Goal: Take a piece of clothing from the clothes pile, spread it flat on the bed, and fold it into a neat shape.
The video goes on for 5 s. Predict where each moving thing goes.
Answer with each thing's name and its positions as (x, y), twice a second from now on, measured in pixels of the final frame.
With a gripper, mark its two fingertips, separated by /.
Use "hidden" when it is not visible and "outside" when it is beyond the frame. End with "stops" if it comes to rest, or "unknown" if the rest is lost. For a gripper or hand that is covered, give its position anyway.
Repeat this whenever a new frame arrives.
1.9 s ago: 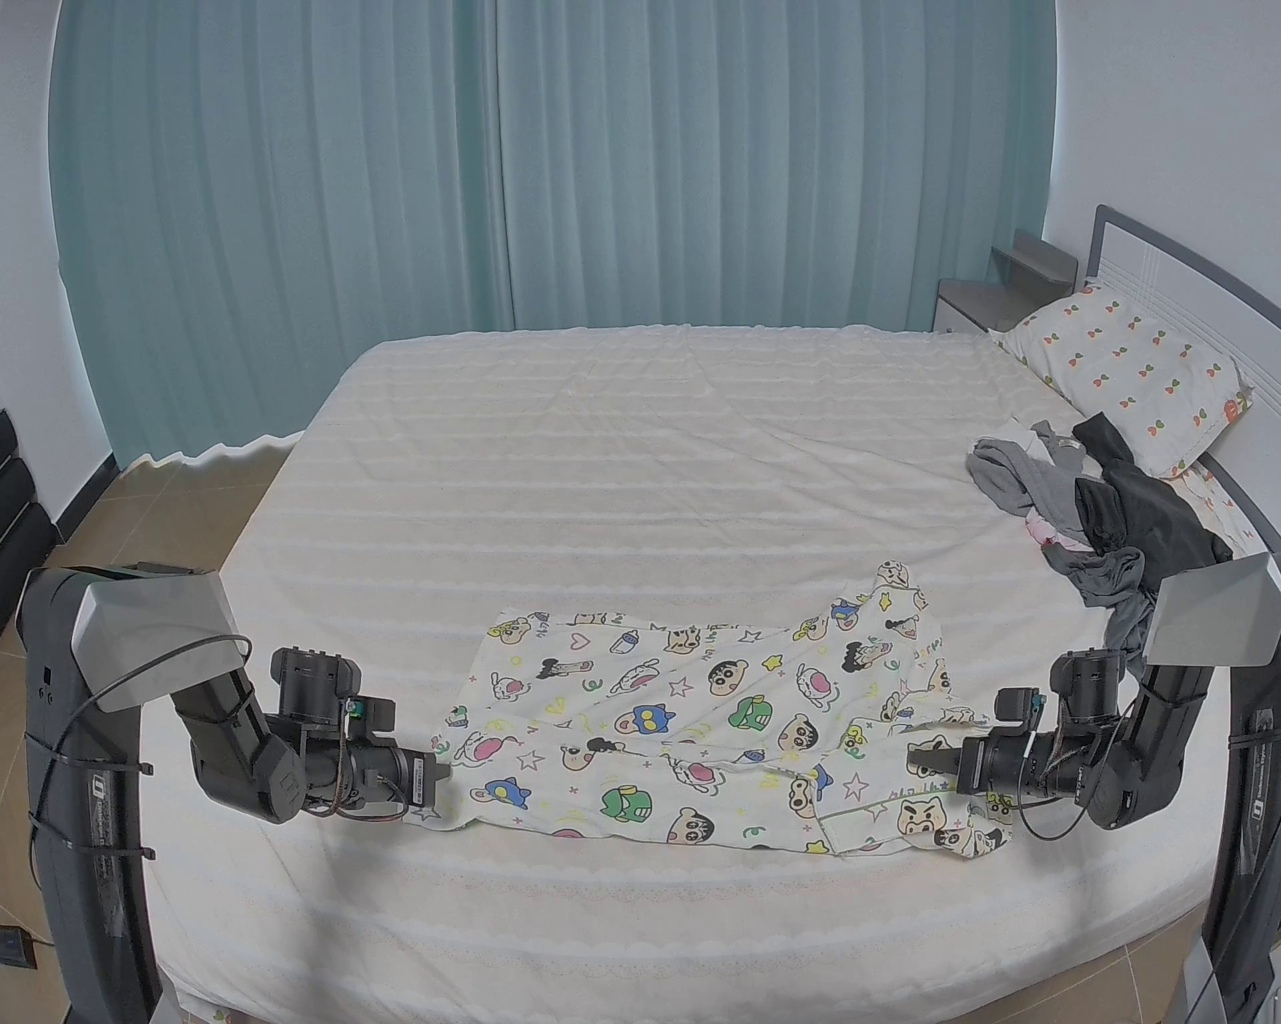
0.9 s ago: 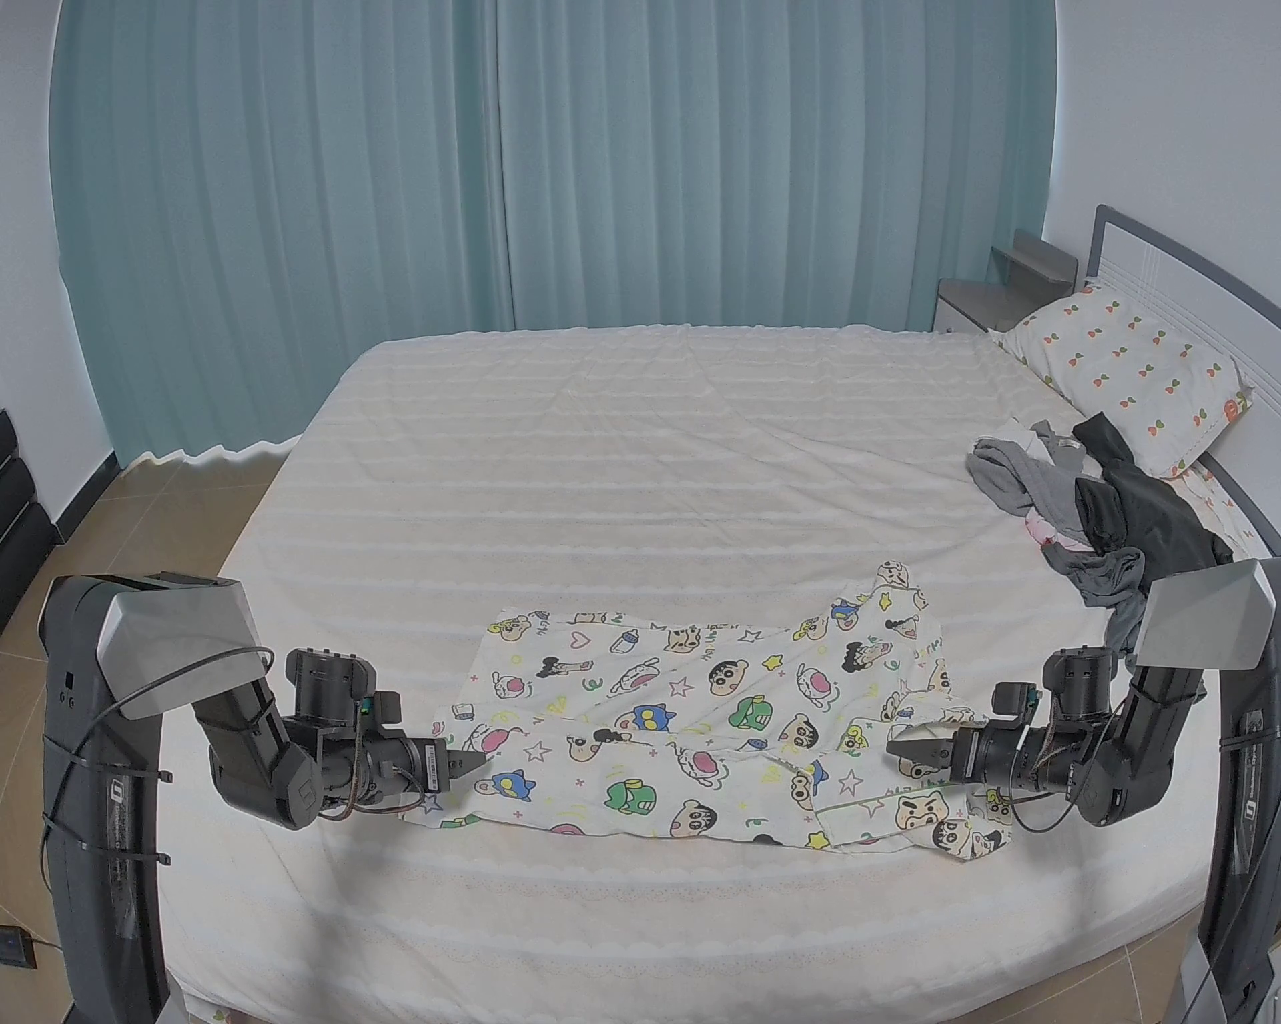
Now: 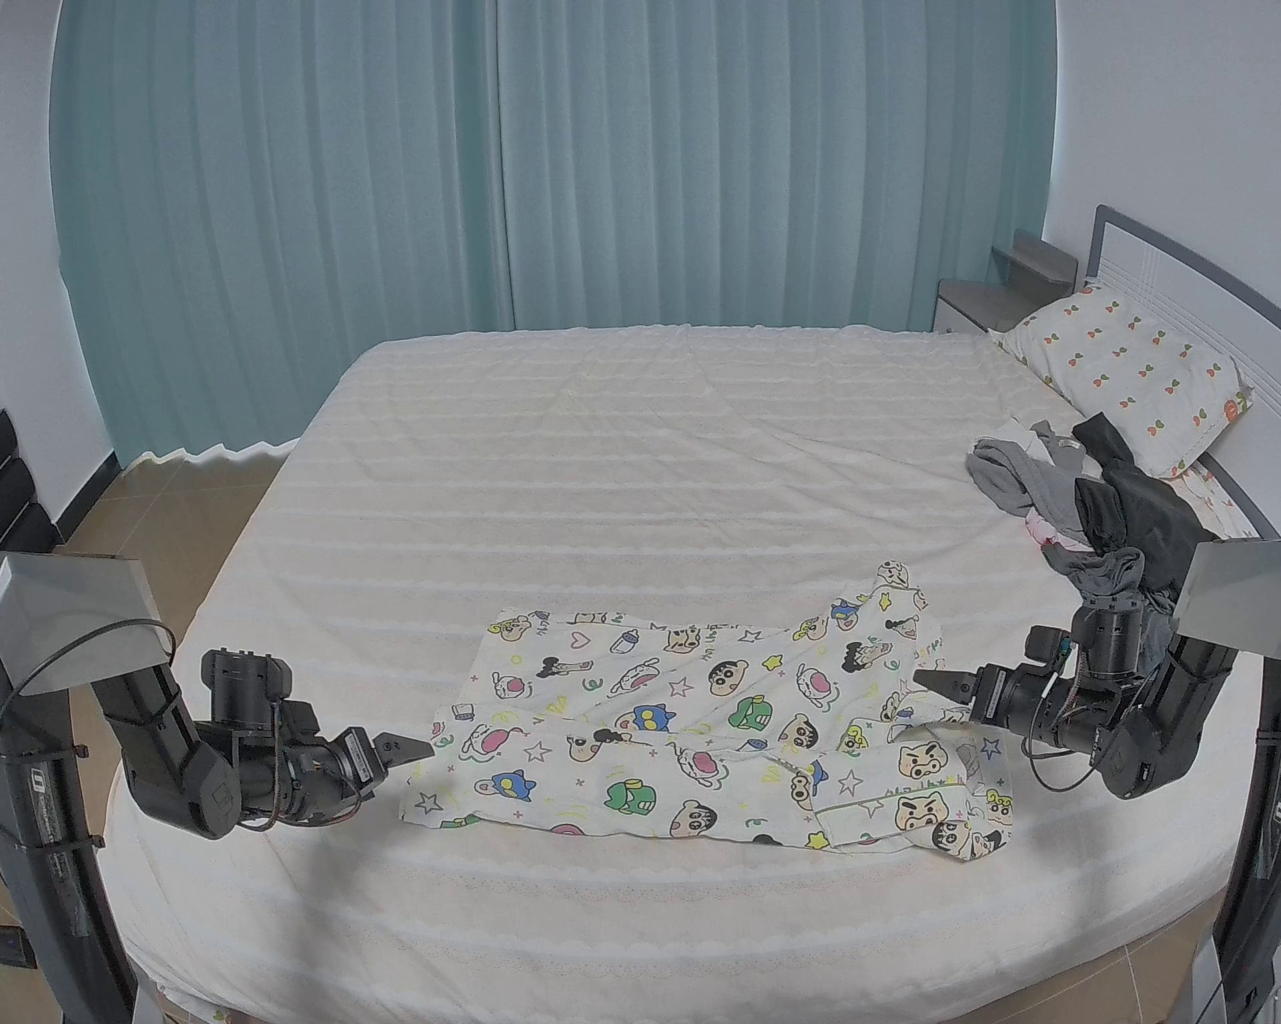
robot's left gripper: (374, 797)/(432, 755) (382, 823)/(453, 780) (392, 811)/(468, 776) (408, 805)/(456, 787) (433, 780)/(437, 778) (434, 770)/(437, 768) (433, 770)/(437, 768) (433, 771)/(437, 768) (433, 769)/(436, 767) (432, 773)/(436, 771) (423, 784)/(427, 782)
robot's right gripper: (916, 672)/(969, 687) (910, 727)/(965, 759) (907, 795)/(967, 827) (889, 823)/(953, 852) (897, 855)/(963, 888) (907, 827)/(967, 871) (909, 793)/(963, 844) (906, 784)/(957, 836) (902, 781)/(948, 827) (923, 807)/(926, 810) (933, 814)/(936, 817)

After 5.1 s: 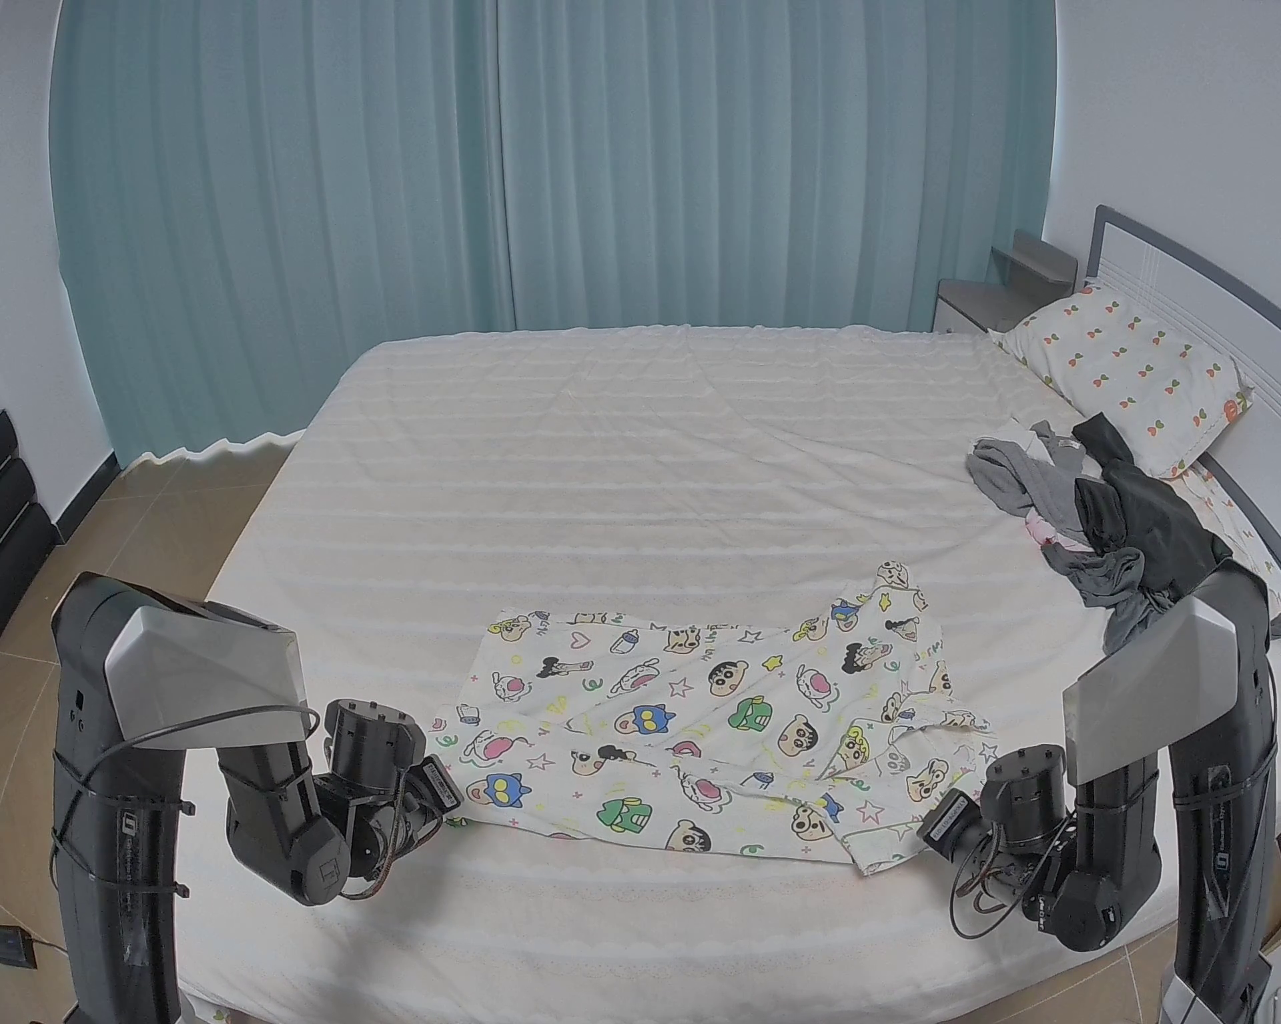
white cartoon-print shirt: (721, 734) (719, 738) (715, 754) (709, 771) (707, 782) stops
robot's left gripper: (421, 785)/(424, 783) (406, 796)/(410, 794) (394, 827)/(398, 825) (385, 864)/(388, 862) (372, 878)/(421, 860) (336, 859)/(405, 817) (360, 834)/(406, 772) (368, 817)/(404, 754) (377, 840)/(417, 781) (381, 847)/(422, 789) (380, 848)/(422, 790)
robot's right gripper: (934, 817)/(938, 820) (947, 828)/(951, 831) (952, 839)/(956, 842) (952, 855)/(956, 858) (936, 855)/(962, 869) (935, 861)/(1003, 893) (960, 860)/(1031, 887) (963, 799)/(1026, 817) (940, 812)/(993, 828) (922, 809)/(972, 826) (921, 825)/(955, 835)

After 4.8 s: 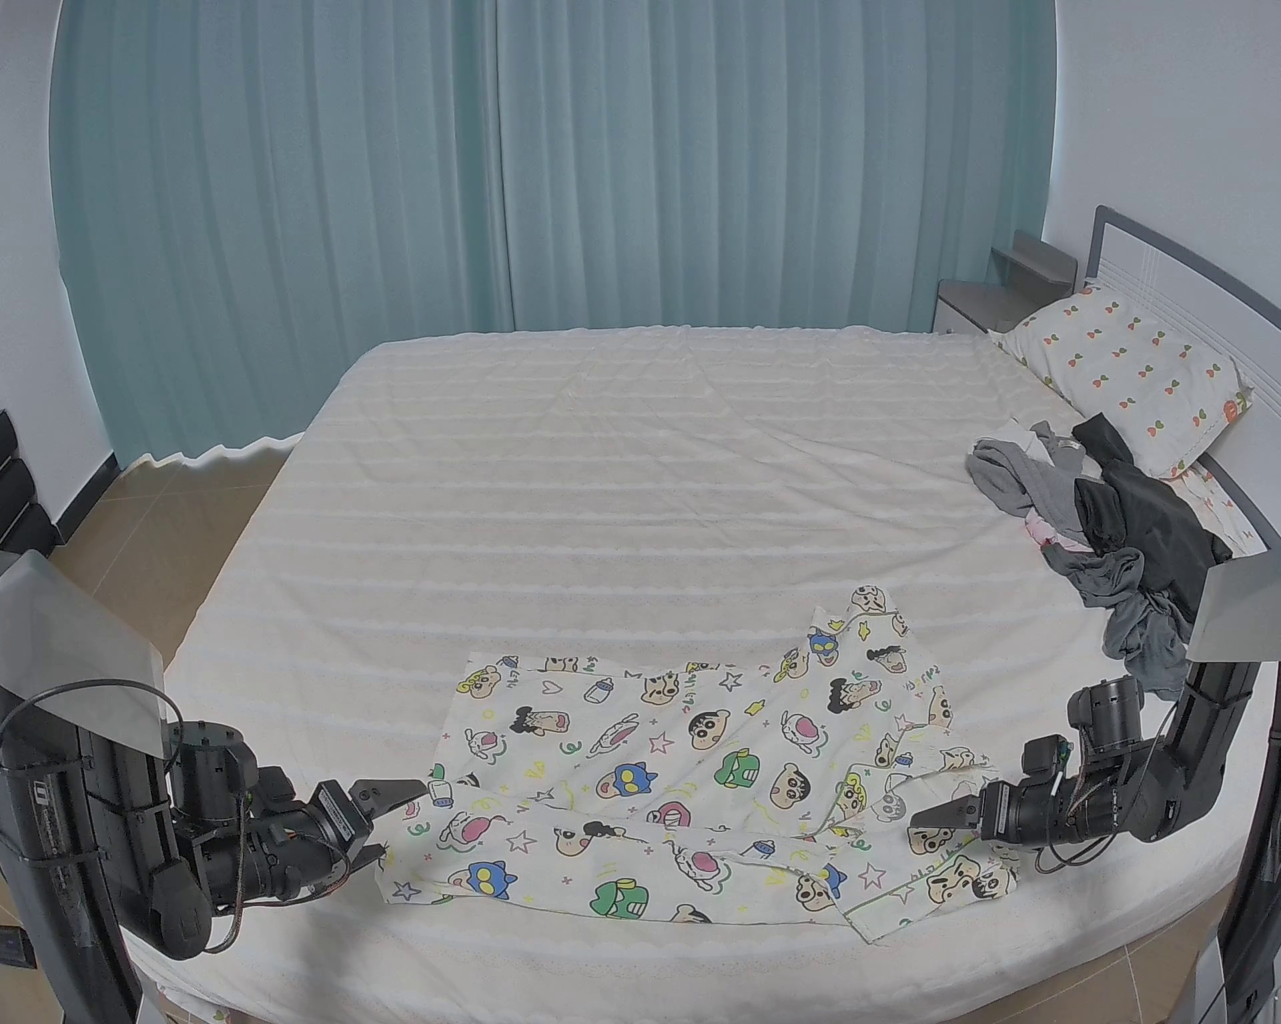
robot's right gripper: (913, 821)/(964, 836) (938, 824)/(940, 824) (952, 799)/(954, 800) (956, 767)/(958, 768) (959, 758)/(961, 760) (955, 714)/(996, 749) (908, 773)/(958, 809) (890, 813)/(946, 846) (897, 835)/(956, 866) (897, 828)/(957, 856) (814, 836)/(883, 851)

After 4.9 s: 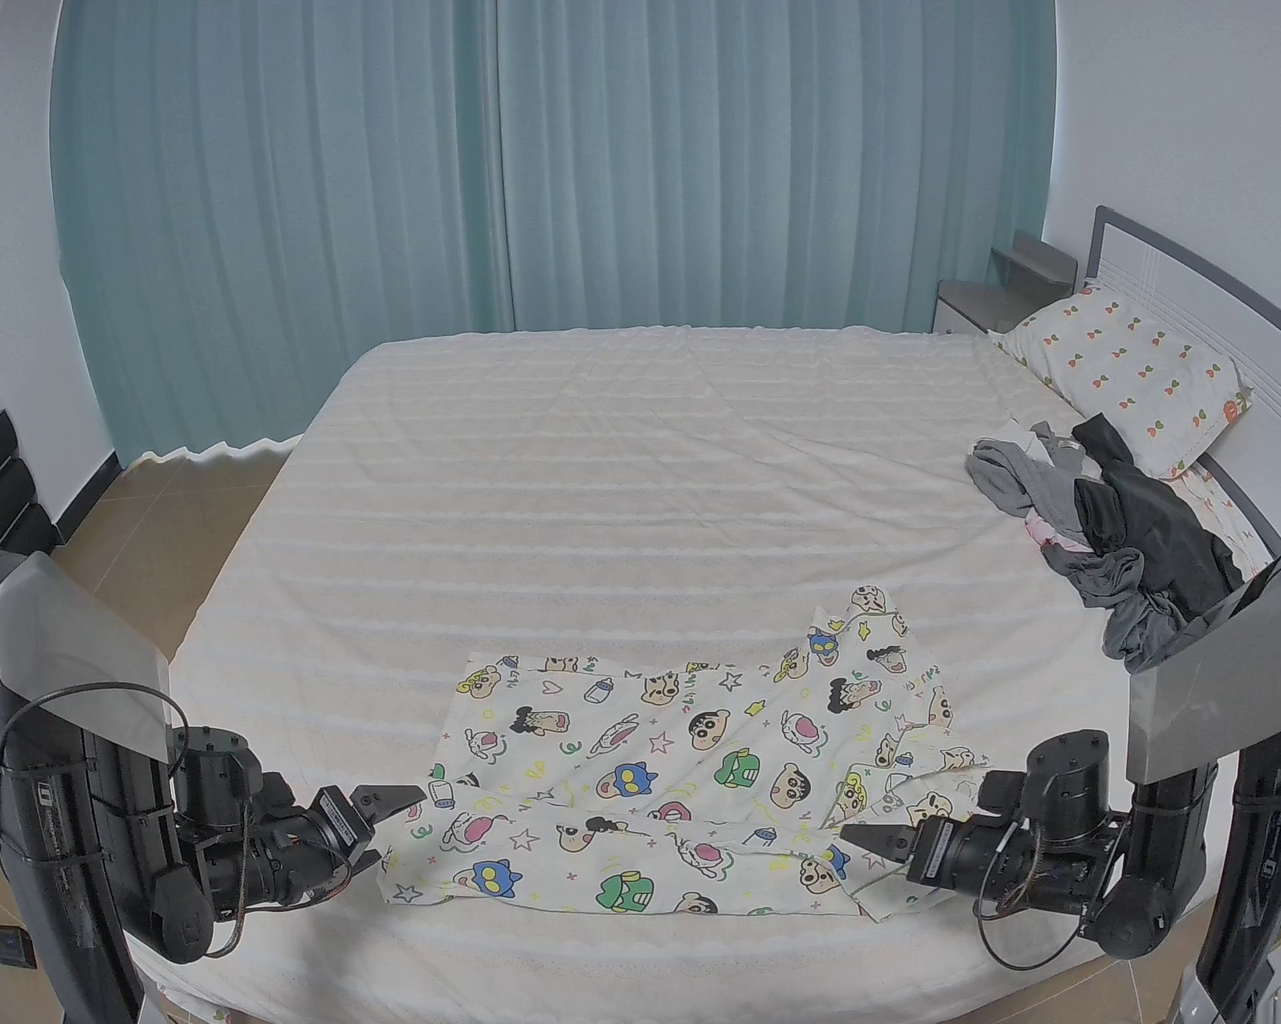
robot's left gripper: (377, 854)/(420, 796) (377, 853)/(420, 795) (377, 852)/(420, 795) (377, 852)/(420, 795) (377, 853)/(420, 795) (377, 853)/(420, 795) (378, 800)/(434, 765) (401, 790)/(471, 797) (408, 796)/(476, 805) (437, 819)/(441, 819) (431, 815)/(441, 817)
robot's right gripper: (836, 830)/(901, 847) (745, 837)/(824, 857) (722, 850)/(805, 868) (715, 827)/(801, 844) (710, 790)/(794, 813) (735, 793)/(818, 820) (830, 749)/(895, 784) (864, 765)/(924, 793) (864, 780)/(924, 807) stops

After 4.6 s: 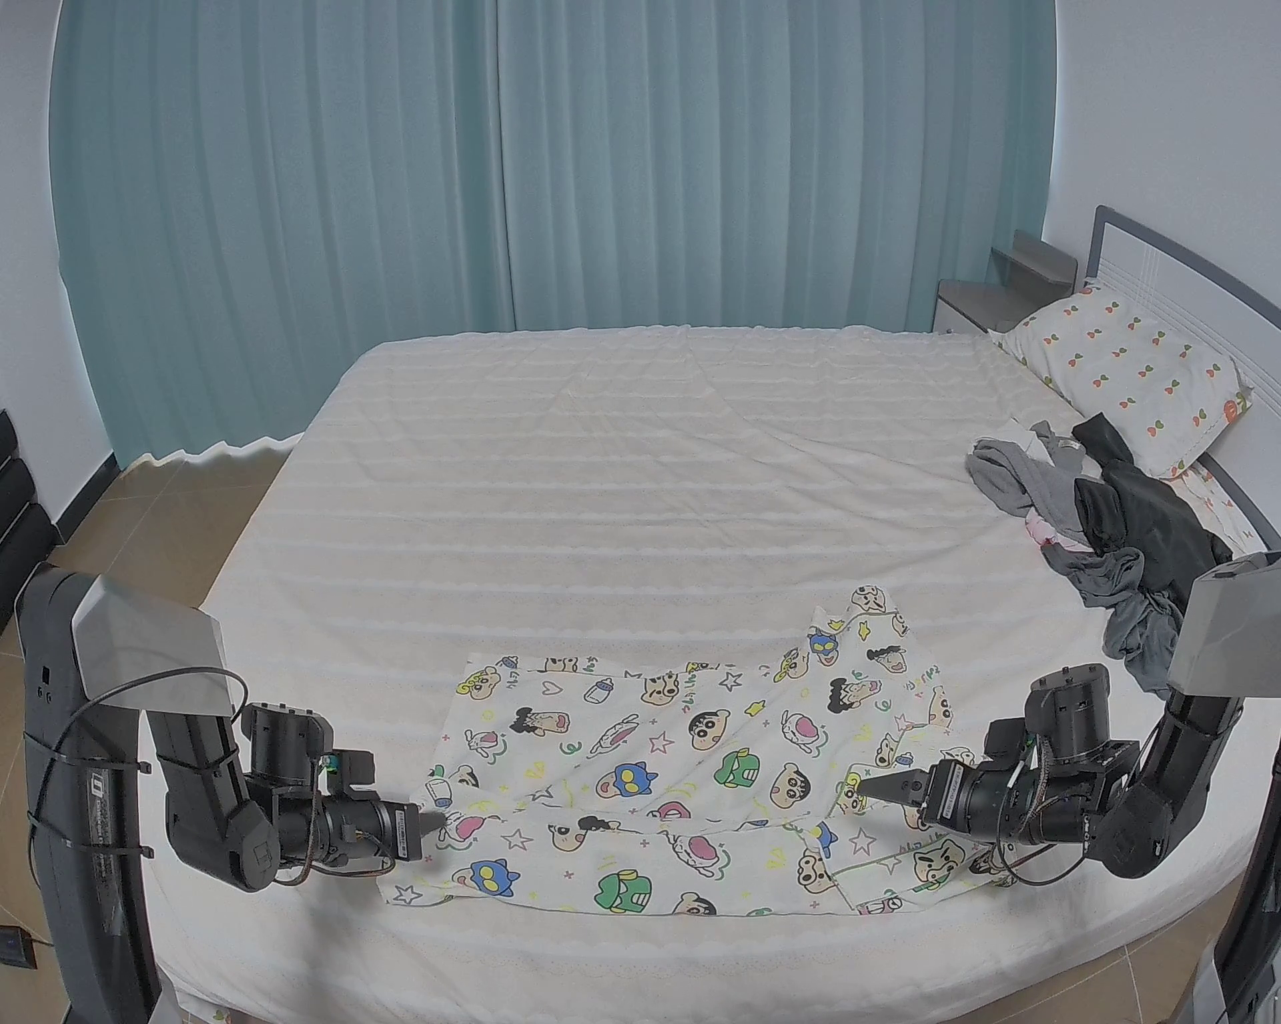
white cartoon-print shirt: (707, 780) (707, 787) (707, 793) (707, 800) (707, 813) (707, 824) (707, 824) (707, 824) (706, 823) stops
robot's left gripper: (436, 818)/(440, 818) (420, 815)/(453, 819) (373, 806)/(435, 790) (357, 772)/(412, 745) (377, 759)/(432, 735) (415, 688)/(481, 675) (441, 702)/(511, 699) (448, 716)/(517, 714) (466, 722)/(528, 721) (481, 694)/(484, 694) (470, 680)/(473, 679)
robot's right gripper: (861, 787)/(922, 813) (861, 788)/(922, 813) (863, 777)/(922, 803) (866, 780)/(925, 806) (866, 773)/(925, 799) (861, 769)/(920, 794) (853, 778)/(913, 802) (853, 777)/(913, 801) (861, 761)/(919, 787) (904, 681)/(957, 718) (890, 663)/(945, 700)

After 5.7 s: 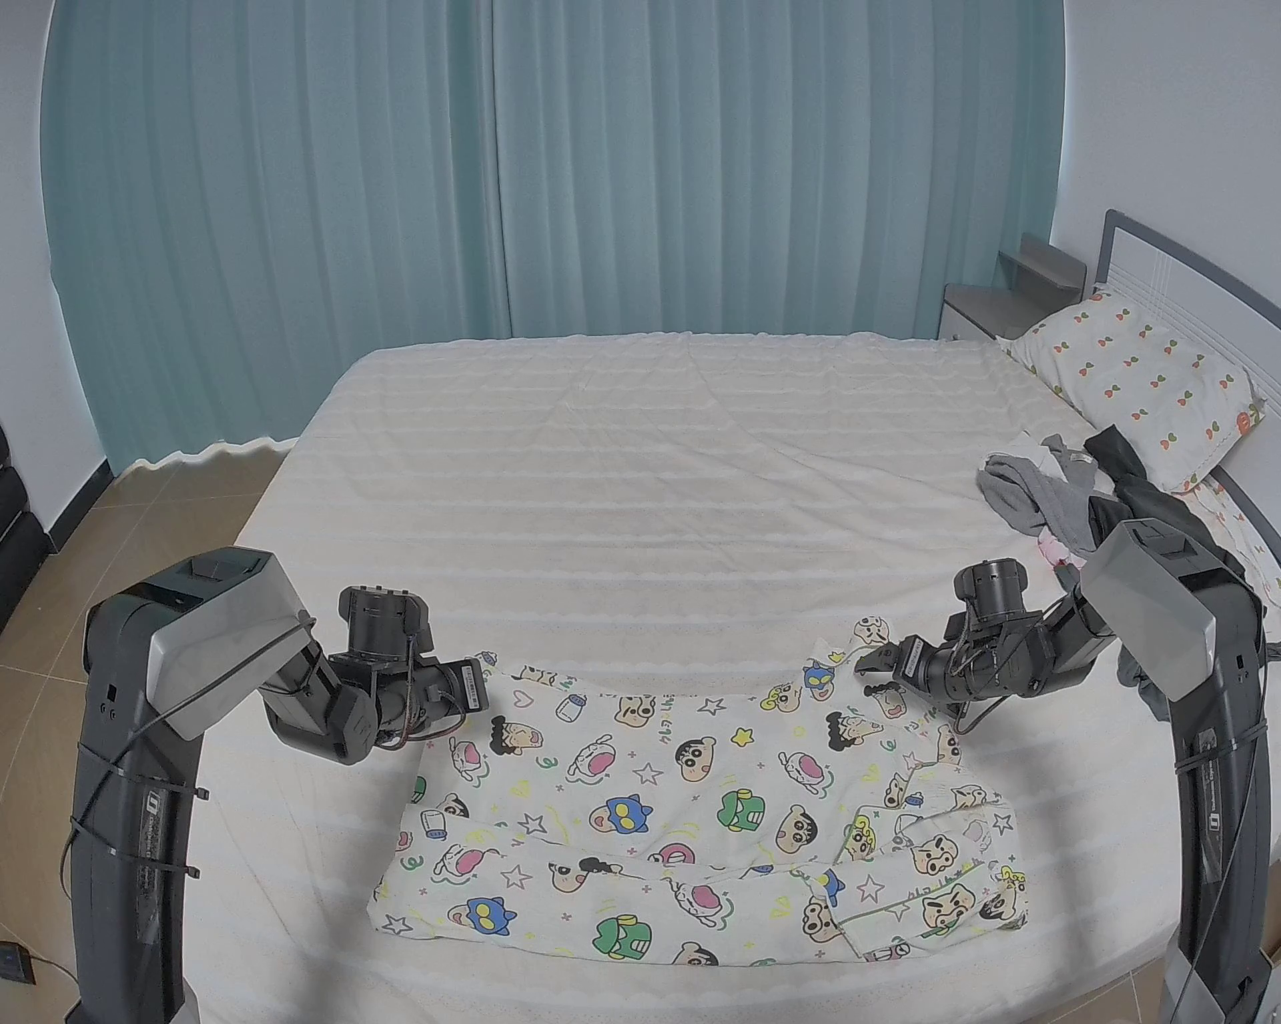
robot's left gripper: (470, 684)/(473, 683) (466, 688)/(469, 687) (458, 671)/(461, 671) (457, 671)/(460, 670) (458, 674)/(461, 673) (453, 676)/(456, 675) (447, 658)/(450, 657) (447, 635)/(451, 634) (447, 633)/(451, 633) (440, 655)/(443, 654) (433, 688)/(436, 687)
robot's right gripper: (857, 668)/(910, 702) (889, 683)/(892, 685) (893, 669)/(896, 671) (884, 675)/(903, 692) (854, 678)/(885, 702) (886, 667)/(888, 669) (886, 674)/(887, 676) (896, 659)/(897, 660) (905, 640)/(906, 642) (926, 665)/(927, 667) (929, 707)/(930, 709)

